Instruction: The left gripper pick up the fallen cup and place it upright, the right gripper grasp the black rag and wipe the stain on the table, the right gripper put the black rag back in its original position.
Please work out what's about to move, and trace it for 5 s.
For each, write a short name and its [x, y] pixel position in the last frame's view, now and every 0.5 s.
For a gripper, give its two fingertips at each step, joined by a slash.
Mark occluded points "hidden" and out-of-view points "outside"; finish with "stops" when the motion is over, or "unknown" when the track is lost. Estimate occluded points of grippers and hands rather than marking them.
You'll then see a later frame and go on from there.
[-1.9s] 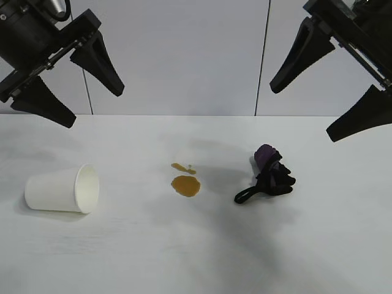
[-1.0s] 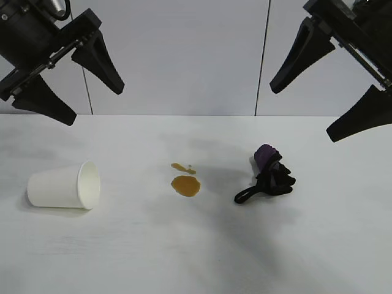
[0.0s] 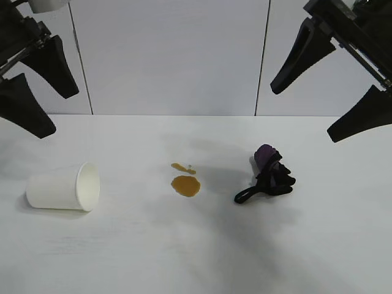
white paper cup: [64, 187] [63, 188] [63, 188] [64, 186] [64, 187] [64, 187] [63, 186] [69, 176] [108, 135] [110, 95] [87, 100]
left gripper: [48, 134]/[73, 96] [30, 142]/[51, 99] [43, 179]/[60, 135] [51, 195]/[66, 151] [58, 209]/[72, 165] [67, 215]/[79, 171] [70, 209]/[79, 174] [78, 197]/[84, 164] [121, 145]/[120, 123] [122, 98]/[113, 82] [98, 101]/[85, 84]

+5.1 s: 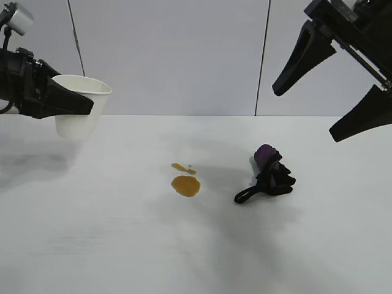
white paper cup: [80, 107] [73, 135] [81, 168] [81, 166] [78, 168] [73, 168] stops
left gripper: [91, 108]/[78, 91] [85, 138]/[70, 115] [93, 170]/[76, 145] [94, 170]/[76, 143] [93, 171]/[72, 140] [90, 161]/[68, 135] [83, 140]/[63, 121] [69, 95]/[42, 92] outside outside outside

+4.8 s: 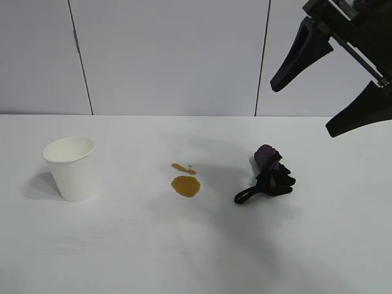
right gripper: [274, 88]/[329, 133] [275, 86]/[329, 128] [293, 0]/[342, 9] outside [285, 0]/[338, 19] [284, 80]/[340, 97] [254, 133]/[308, 143] [249, 154]/[300, 163] [248, 161]/[298, 169] [251, 163]/[299, 170] [255, 165]/[298, 171]

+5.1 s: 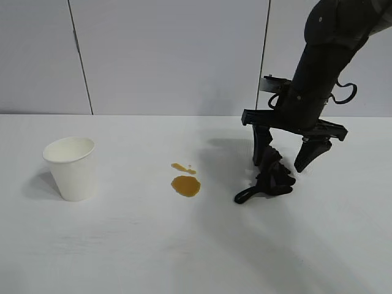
black and purple rag: [269, 175] [270, 175] [270, 175] [271, 172] [254, 154] [198, 164] [170, 168] [177, 187] [191, 186] [212, 155] [187, 168]
right gripper: [256, 165]/[298, 171] [264, 168]/[287, 171] [260, 168]/[290, 173] [270, 173]/[276, 174] [253, 153]/[258, 154] [196, 162]/[201, 163] [167, 167]/[171, 168] [174, 186]/[179, 188] [190, 186]/[196, 186] [211, 156]/[216, 155] [186, 170]/[191, 170]

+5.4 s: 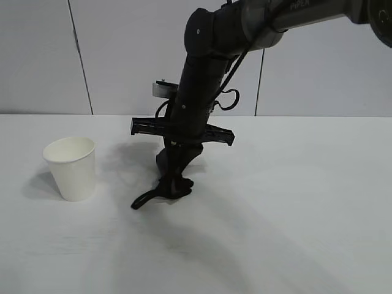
black and purple rag: [168, 178] [156, 180] [172, 172] [184, 161] [167, 160] [156, 177] [187, 174] [190, 169] [189, 172] [188, 174] [187, 175]
right gripper: [168, 179]/[173, 181] [156, 179]/[161, 181] [173, 173]/[178, 175] [186, 161]/[191, 162] [169, 157]/[174, 159] [157, 176]/[162, 178] [188, 173]/[193, 173] [191, 167]/[197, 168] [188, 133]/[211, 133] [185, 98]/[226, 97] outside

